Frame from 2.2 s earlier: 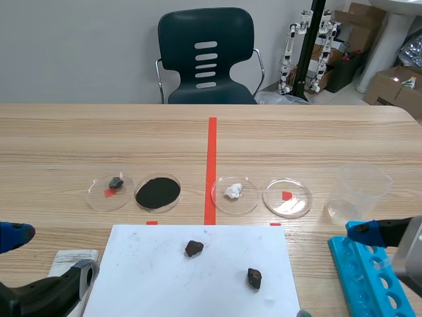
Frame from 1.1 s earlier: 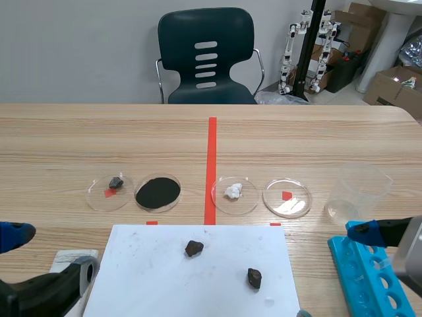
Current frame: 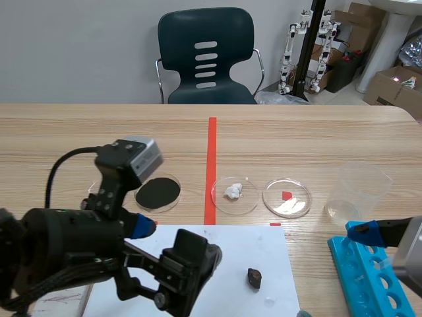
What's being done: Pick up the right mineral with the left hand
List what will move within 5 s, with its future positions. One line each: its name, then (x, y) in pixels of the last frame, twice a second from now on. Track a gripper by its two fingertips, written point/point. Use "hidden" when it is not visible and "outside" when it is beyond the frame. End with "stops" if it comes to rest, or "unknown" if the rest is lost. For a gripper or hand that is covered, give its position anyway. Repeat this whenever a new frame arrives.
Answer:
robot's left gripper: (155, 232)/(211, 252) (182, 235)/(242, 251) (217, 234)/(280, 257) (227, 251)/(284, 283) (226, 262)/(281, 296) (233, 257)/(288, 291) (234, 262)/(290, 296) (234, 261)/(290, 295) (234, 261)/(290, 295) (241, 266)/(281, 290) (255, 275)/(265, 281)

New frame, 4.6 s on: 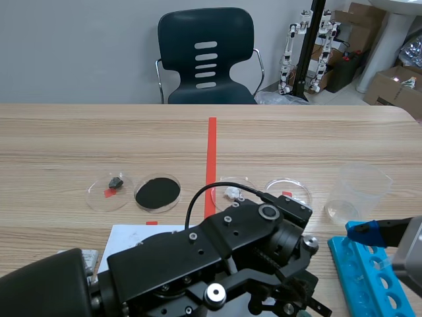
dark brown mineral: hidden hidden hidden hidden hidden hidden (104, 175) (85, 176) (77, 176) stops
robot's left gripper: (246, 269)/(276, 287) (256, 275)/(265, 280) (258, 275)/(266, 280) (233, 246)/(241, 249) (197, 198)/(205, 201) (158, 179)/(166, 185) (83, 173)/(90, 178) (68, 175)/(76, 181) stops

